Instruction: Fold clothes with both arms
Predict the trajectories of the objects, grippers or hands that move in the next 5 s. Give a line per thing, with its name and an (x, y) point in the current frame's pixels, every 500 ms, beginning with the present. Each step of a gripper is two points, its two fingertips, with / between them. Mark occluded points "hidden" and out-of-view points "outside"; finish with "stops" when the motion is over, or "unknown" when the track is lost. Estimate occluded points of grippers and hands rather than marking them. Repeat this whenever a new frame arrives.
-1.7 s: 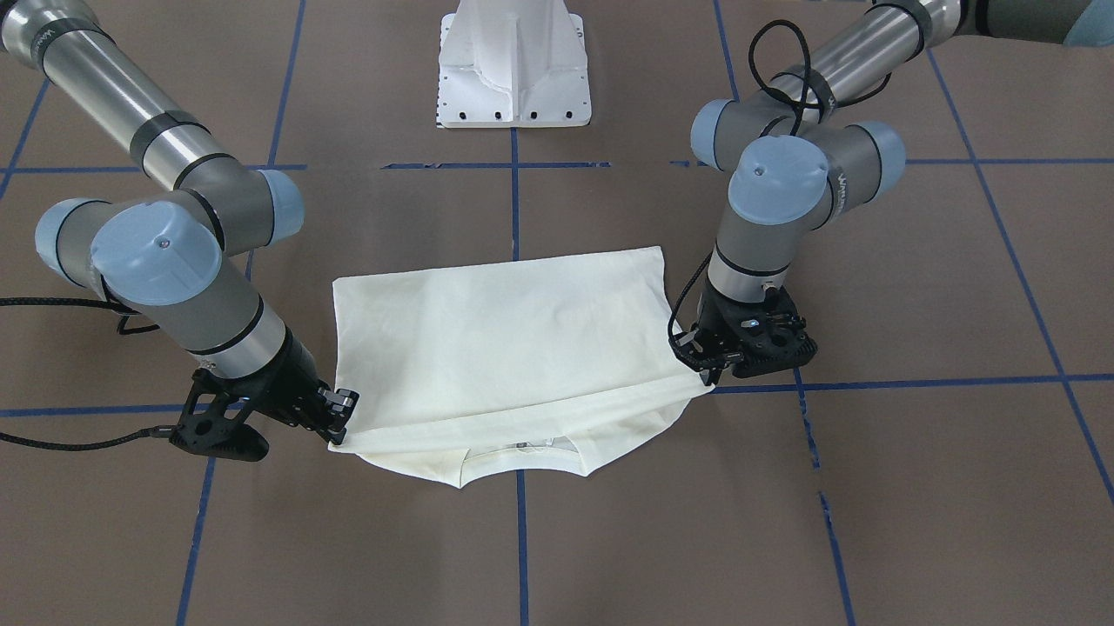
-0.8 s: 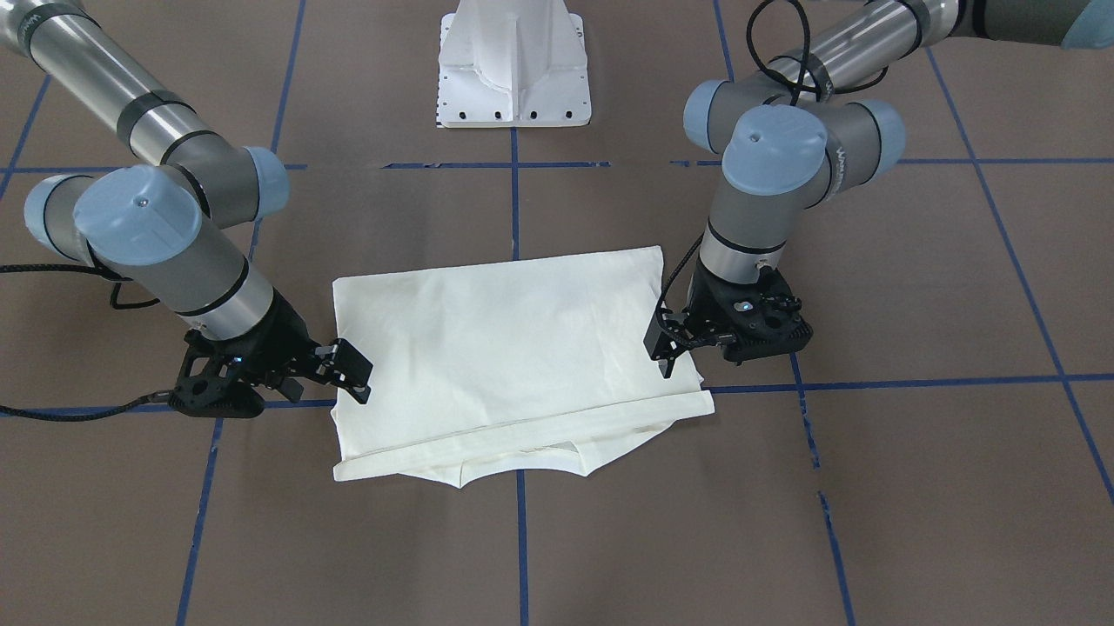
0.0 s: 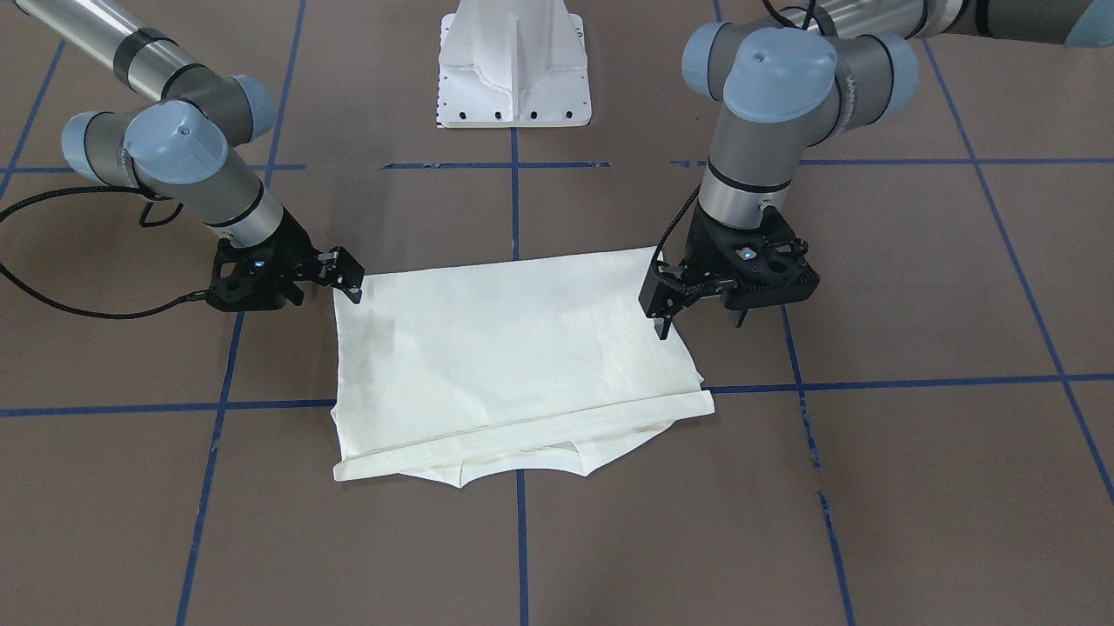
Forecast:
cream T-shirt: (510, 362) (489, 338) (469, 314) (445, 284) (414, 234) (400, 212) stops
robot's left gripper: (730, 325)/(662, 335) (730, 323)/(662, 333) (731, 323)/(663, 334) (737, 322)/(669, 333) (731, 316)/(665, 328) (695, 275)/(633, 286) (613, 201)/(563, 216) (590, 177)/(550, 194) (592, 191)/(559, 206) (588, 194)/(559, 207) (588, 201)/(559, 213)
robot's right gripper: (357, 300)/(303, 302) (353, 295)/(329, 297) (342, 261)/(341, 261) (330, 145)/(329, 145) (338, 69)/(333, 71) (359, 75)/(321, 85) (353, 118)/(301, 131) (347, 135)/(295, 148) stops

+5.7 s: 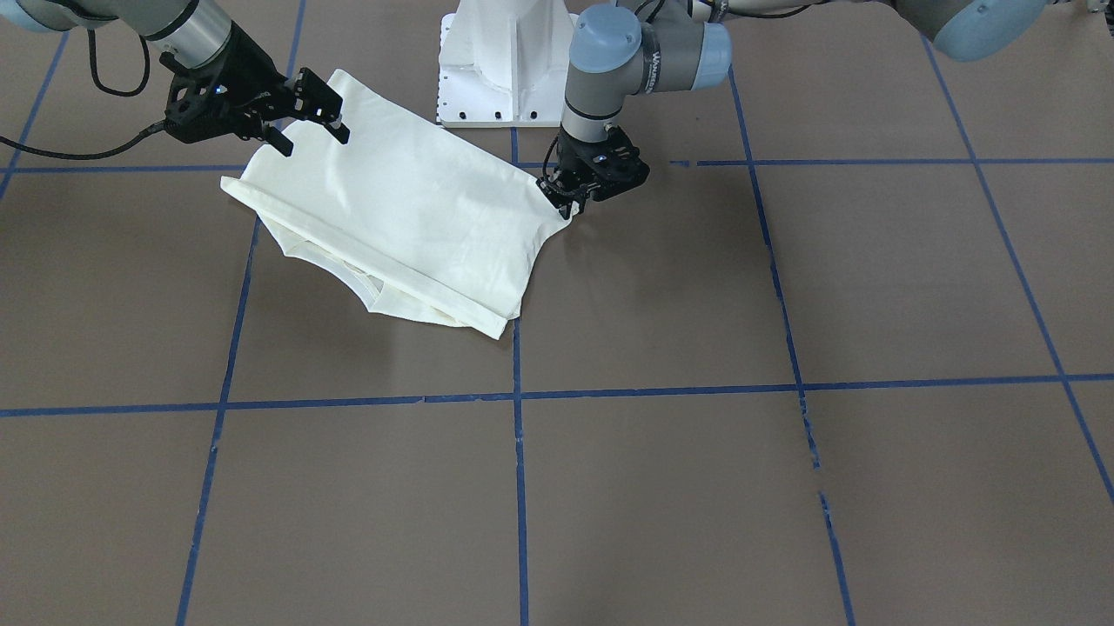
cream T-shirt: (400, 212) (402, 215) (434, 251) (470, 290) (506, 329) (516, 339) stops
robot's left gripper: (578, 211)/(563, 217) (574, 218)/(573, 219) (619, 301)/(618, 302) (635, 397)/(634, 398) (624, 467)/(622, 468) (622, 483)/(616, 485) (646, 463)/(588, 480) (680, 391)/(618, 405) (715, 314)/(651, 324) (712, 300)/(648, 308) (706, 297)/(642, 305)
robot's right gripper: (346, 141)/(294, 153) (344, 142)/(292, 154) (343, 145)/(290, 156) (345, 159)/(292, 170) (343, 169)/(290, 178) (340, 176)/(288, 185) (343, 193)/(290, 199) (389, 215)/(331, 218) (449, 238)/(392, 236) (456, 230)/(399, 226) (448, 221)/(392, 218)

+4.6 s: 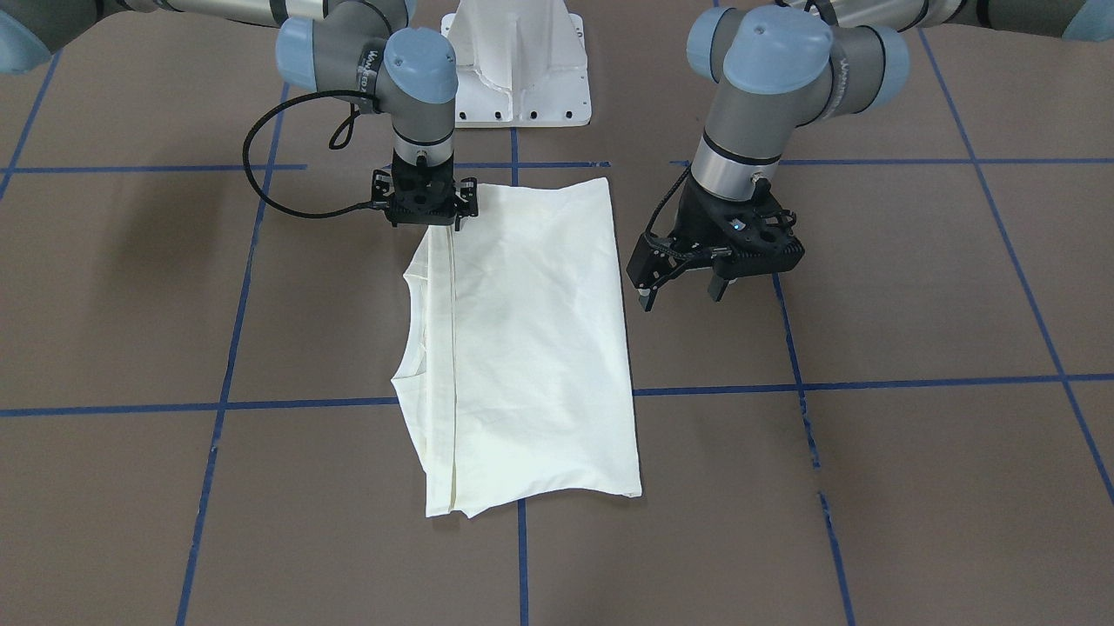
robot's left gripper: (710, 299)/(646, 307) (705, 296)/(641, 304) (691, 291)/(629, 299) (675, 283)/(614, 291) (648, 261)/(591, 270) (611, 205)/(565, 221) (606, 162)/(566, 186) (613, 174)/(575, 198) (612, 182)/(579, 203) (608, 186)/(582, 202) (599, 191)/(587, 198)
robot's right gripper: (454, 228)/(398, 225) (447, 221)/(391, 217) (430, 227)/(373, 222) (400, 240)/(341, 235) (421, 225)/(359, 224) (437, 204)/(374, 207) (441, 199)/(378, 199) stops

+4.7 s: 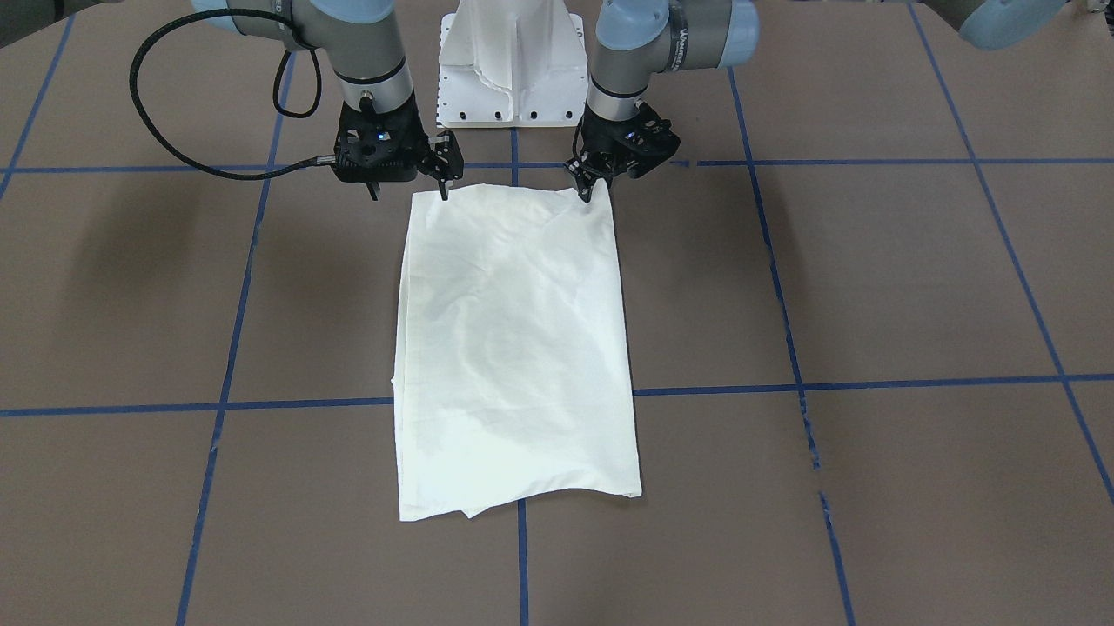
robot's left gripper: (605, 186)/(582, 200) (594, 194)/(592, 195) (593, 190)/(592, 191) (589, 186)/(588, 187) (587, 185)/(585, 186) stops
robot's right gripper: (443, 196)/(380, 197) (442, 197)/(379, 198) (449, 191)/(387, 188) (478, 179)/(423, 169) (480, 201)/(429, 187) (475, 207)/(425, 192) (474, 203)/(425, 188) (473, 206)/(424, 190) (469, 209)/(420, 193) (466, 210)/(417, 194) (459, 210)/(427, 200)

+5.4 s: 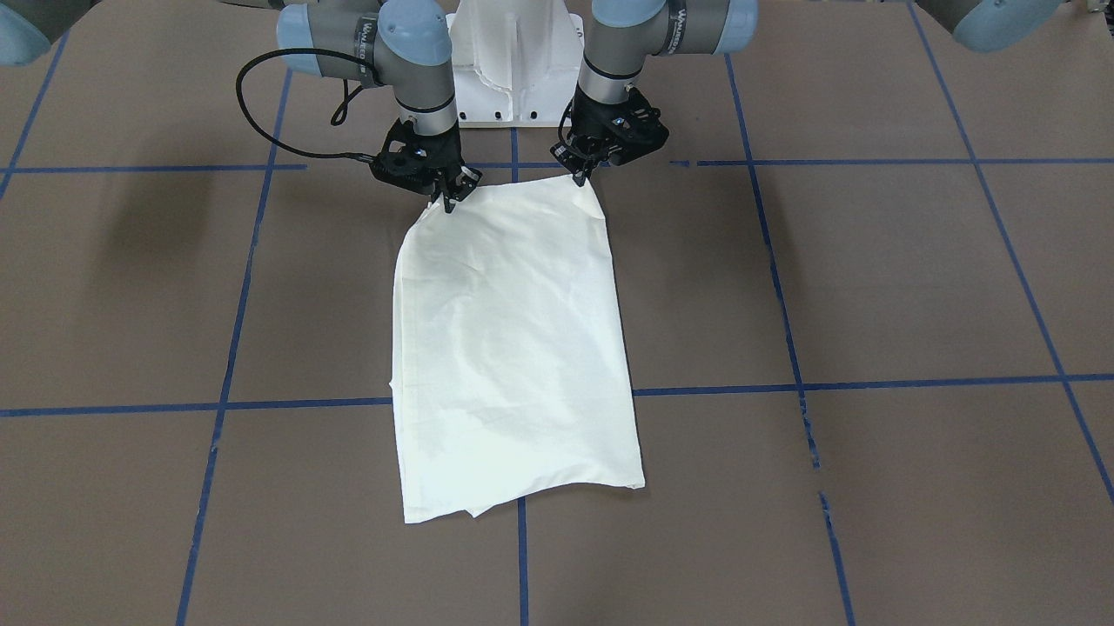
cream T-shirt: (513, 346) (508, 322) (503, 297) (498, 273) (496, 287) (495, 305) (493, 322) (496, 339) (499, 356) stops
robot's left gripper: (580, 183)/(579, 184) (581, 184)/(580, 184) (579, 166)/(577, 166) (586, 124)/(585, 124) (572, 114)/(571, 114) (560, 162)/(558, 162) (565, 241)/(563, 242) (572, 299)/(570, 300) (592, 368)/(588, 369) (649, 406)/(597, 431) (696, 362)/(638, 377)
robot's right gripper: (453, 211)/(434, 205) (446, 209)/(444, 208) (448, 183)/(445, 183) (450, 128)/(448, 127) (451, 131)/(448, 131) (427, 187)/(424, 186) (422, 253)/(420, 252) (434, 332)/(432, 331) (430, 390)/(414, 382) (448, 411)/(390, 385) (439, 397)/(377, 374)

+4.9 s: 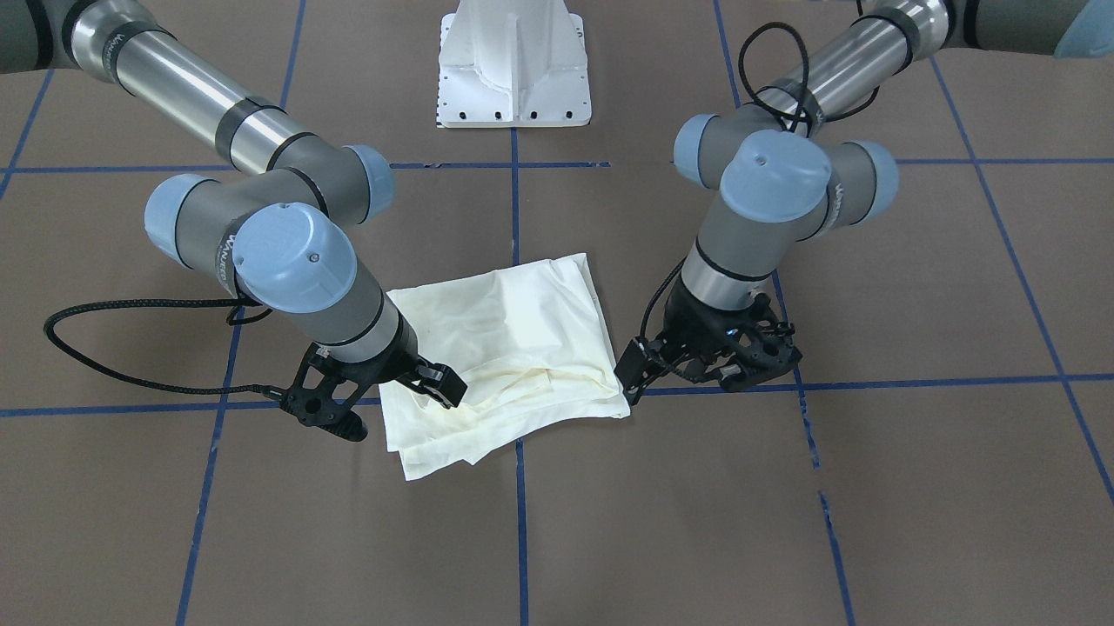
cream T-shirt: (496, 360) (496, 360) (496, 360) (496, 360) (496, 360) (497, 353) (500, 341) (502, 329) stops
robot's left gripper: (686, 380)/(629, 399) (661, 324)/(606, 334) (617, 290)/(570, 298) (599, 286)/(554, 291) (581, 278)/(535, 280) (572, 286)/(526, 288) (557, 272)/(512, 272) (546, 234)/(501, 231) (560, 194)/(517, 186) (624, 207)/(580, 194) (803, 287)/(751, 273)
robot's right gripper: (448, 400)/(388, 375) (377, 387)/(309, 374) (297, 399)/(222, 393) (279, 403)/(202, 397) (274, 405)/(197, 399) (268, 408)/(191, 401) (265, 409)/(188, 402) (265, 410)/(187, 403) (265, 410)/(187, 403) (256, 403)/(178, 397) (158, 396)/(73, 397)

